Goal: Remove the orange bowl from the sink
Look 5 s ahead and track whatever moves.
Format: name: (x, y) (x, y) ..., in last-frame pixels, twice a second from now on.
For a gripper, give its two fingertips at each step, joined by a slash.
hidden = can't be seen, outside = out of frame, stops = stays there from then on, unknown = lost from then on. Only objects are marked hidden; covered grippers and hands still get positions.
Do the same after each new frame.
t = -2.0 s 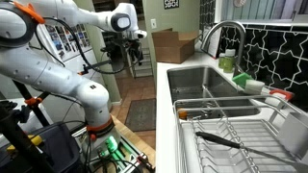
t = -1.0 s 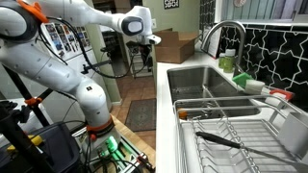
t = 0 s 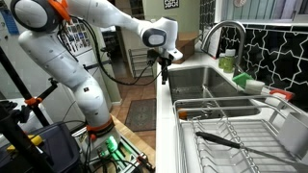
gripper: (164, 84)/(162, 76) (177, 95)/(178, 86) (183, 102)/(185, 94) (182, 107)/(183, 100) (182, 108)/(183, 101) (185, 110)/(184, 102) (185, 113)/(183, 105) (185, 114)/(183, 106) (184, 115)/(183, 110) stops

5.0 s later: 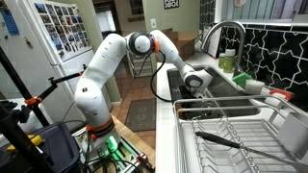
orange bowl: (179, 111) (179, 110) (179, 110) (179, 111) (179, 111) (179, 108) (181, 101) (183, 93) (179, 87) (173, 88) (169, 93)
gripper: (183, 114)/(181, 108) (180, 112)/(178, 105) (180, 113)/(177, 105) (181, 114)/(179, 106) (181, 113)/(179, 107) (183, 111)/(181, 105) (184, 106)/(183, 100) (185, 97)/(184, 91) (178, 89)/(179, 82) (171, 91)/(173, 84) (167, 95)/(170, 87)

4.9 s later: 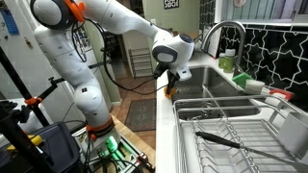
gripper: (168, 94)/(170, 86) (167, 96)/(171, 89) (167, 96)/(171, 89) (167, 96)/(171, 89) (166, 97)/(172, 88) (167, 95)/(172, 86) (172, 97)/(175, 88) (178, 97)/(176, 85) (179, 97)/(177, 85) (181, 97)/(177, 85) (182, 100)/(174, 88)

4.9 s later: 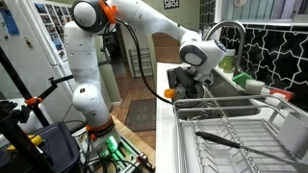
orange bowl: (170, 94) (170, 94) (170, 94) (170, 94) (170, 94) (170, 94) (169, 94) (169, 94) (170, 91) (169, 87) (162, 81)
gripper: (183, 99)/(175, 88) (179, 98)/(170, 87) (176, 99)/(168, 87) (175, 99)/(168, 88) (175, 99)/(169, 87) (175, 99)/(169, 88) (173, 98)/(169, 89) (171, 95)/(169, 90) (168, 88)/(168, 87) (167, 84)/(167, 83) (160, 78)/(159, 77)

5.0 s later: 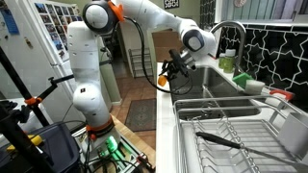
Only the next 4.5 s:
orange bowl: (162, 81) (163, 82) (162, 78) (161, 76) (163, 82) (163, 86) (164, 88) stops
gripper: (160, 78)/(159, 77) (161, 79)/(160, 78) (159, 77)/(159, 76) (158, 75)/(158, 74) (162, 82)/(161, 82) (162, 86)/(161, 86) stops

